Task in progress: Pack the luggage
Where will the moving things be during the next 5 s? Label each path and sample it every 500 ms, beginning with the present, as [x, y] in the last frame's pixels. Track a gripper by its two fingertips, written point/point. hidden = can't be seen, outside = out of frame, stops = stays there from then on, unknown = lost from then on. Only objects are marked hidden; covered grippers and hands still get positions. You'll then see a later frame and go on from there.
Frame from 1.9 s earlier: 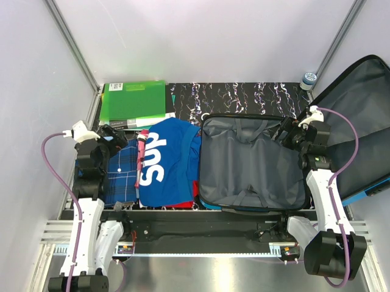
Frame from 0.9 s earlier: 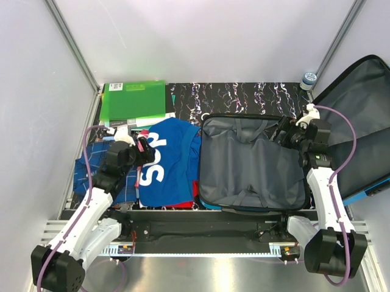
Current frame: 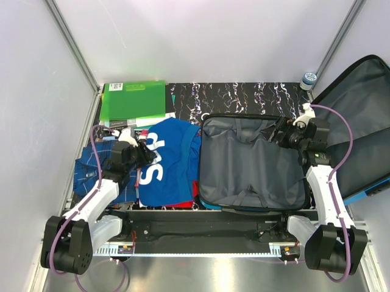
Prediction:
left gripper: [143, 142]/[156, 158] [142, 145]/[156, 158] [141, 147]/[155, 158] [140, 147]/[154, 158] [140, 147]/[154, 158] [140, 147]/[154, 158] [144, 146]/[158, 158] [142, 147]/[155, 159] [143, 148]/[156, 160] [149, 152]/[156, 158] [154, 150]/[155, 151]
right gripper: [260, 131]/[271, 142] [257, 131]/[268, 143] [215, 135]/[226, 145] [182, 151]/[190, 158] [180, 151]/[191, 154] [181, 151]/[193, 152] [187, 151]/[194, 152] [190, 151]/[194, 152] [191, 151]/[194, 152] [191, 151]/[193, 152] [190, 145]/[192, 146]

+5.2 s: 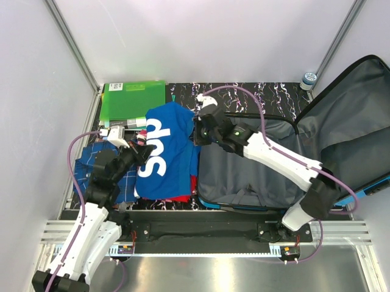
blue shirt with white letters: [168, 153] [172, 141] [195, 140] [220, 147] [228, 153] stops
left gripper: [154, 145]/[155, 147] [158, 135]/[160, 136] [182, 134]/[183, 136] [208, 138]/[208, 140] [217, 142]/[218, 145] [213, 143]/[217, 148] [191, 133]/[197, 147] [167, 124]/[175, 145] [154, 136]/[164, 156] [145, 147]/[156, 167] [148, 146]/[159, 165]
right gripper: [190, 139]/[191, 141] [200, 132]/[202, 134] [222, 129]/[223, 131] [246, 130]/[248, 132] [252, 134]/[254, 136] [247, 137]/[251, 139] [235, 140]/[244, 142] [221, 143]/[235, 145] [214, 141]/[226, 144] [206, 139]/[215, 143] [182, 143]/[194, 145]

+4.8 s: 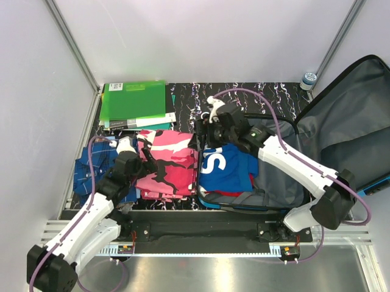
left gripper: [146, 148]/[157, 169] [151, 142]/[162, 161] [153, 142]/[166, 160] [153, 142]/[167, 159] [154, 142]/[168, 159] [151, 141]/[165, 158] [144, 137]/[156, 154] [138, 134]/[150, 149] [139, 133]/[153, 143] [142, 132]/[153, 140] [150, 134]/[154, 137]
right gripper: [189, 146]/[200, 151] [175, 140]/[186, 138] [177, 131]/[188, 130] [176, 135]/[188, 132] [178, 139]/[186, 136] [181, 141]/[185, 140] [181, 143]/[184, 144] stops

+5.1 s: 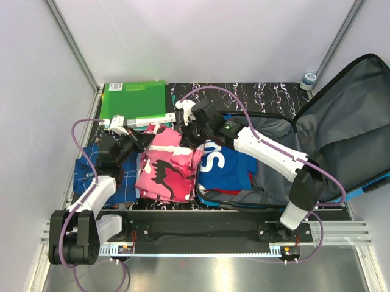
pink camouflage garment: [168, 164] [170, 163] [173, 161] [180, 159] [195, 151] [206, 145] [206, 142] [187, 147] [166, 163] [159, 176] [161, 169]
left gripper: [152, 134]/[154, 136] [151, 134]/[152, 136] [153, 136]/[154, 138] [159, 136]/[160, 138] [178, 130]/[178, 132] [193, 117]/[193, 120] [196, 112]/[197, 114] [179, 117]/[180, 119] [153, 131]/[154, 133] [139, 141]/[140, 144] [146, 134]/[146, 137]
right gripper: [181, 145]/[184, 147] [182, 146]/[185, 148] [188, 145]/[190, 147] [197, 142]/[199, 144] [212, 136]/[214, 138] [224, 129]/[226, 132] [224, 126]/[226, 128] [201, 133]/[202, 135] [176, 148]/[178, 150] [168, 163]/[169, 164] [170, 150]/[172, 152]

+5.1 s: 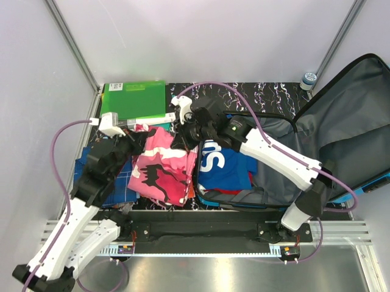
pink camouflage garment: [162, 167] [163, 158] [166, 154] [167, 153] [166, 153] [166, 153] [166, 153] [166, 153] [166, 153] [166, 152] [166, 150]
left gripper: [147, 132]/[148, 135] [143, 124]/[144, 128] [137, 109]/[151, 121] [133, 119]/[150, 134] [130, 131]/[146, 146] [129, 134]/[143, 153] [129, 138]/[143, 158] [124, 133]/[139, 154] [116, 128]/[133, 146] stops
right gripper: [171, 147]/[173, 148] [172, 132]/[175, 134] [174, 118]/[185, 117] [163, 139]/[177, 143] [154, 163]/[169, 169] [147, 172]/[164, 181] [147, 174]/[163, 184] [149, 181]/[167, 189] [151, 188]/[170, 194] [157, 183]/[169, 187] [163, 176]/[168, 178]

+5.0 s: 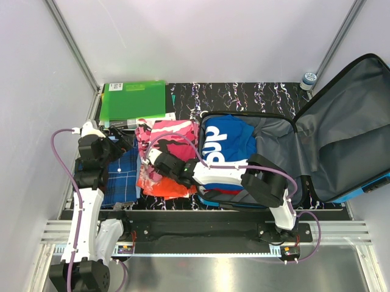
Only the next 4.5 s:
pink camouflage garment: [166, 150] [168, 144] [169, 138] [170, 133] [169, 130] [169, 126] stops
left gripper: [113, 127]/[132, 146] [110, 124]/[129, 144] [108, 122]/[126, 141] [106, 121]/[125, 140] [111, 125]/[129, 145] [121, 130]/[139, 144] [129, 127]/[146, 137] [135, 126]/[149, 133] [141, 122]/[150, 128] [143, 114]/[146, 117]
right gripper: [163, 176]/[168, 178] [163, 161]/[167, 163] [162, 146]/[166, 148] [162, 133]/[165, 135] [162, 123]/[165, 125] [162, 114]/[165, 116] [163, 117]/[166, 119] [164, 118]/[167, 120] [163, 121]/[166, 123] [159, 129]/[162, 130]

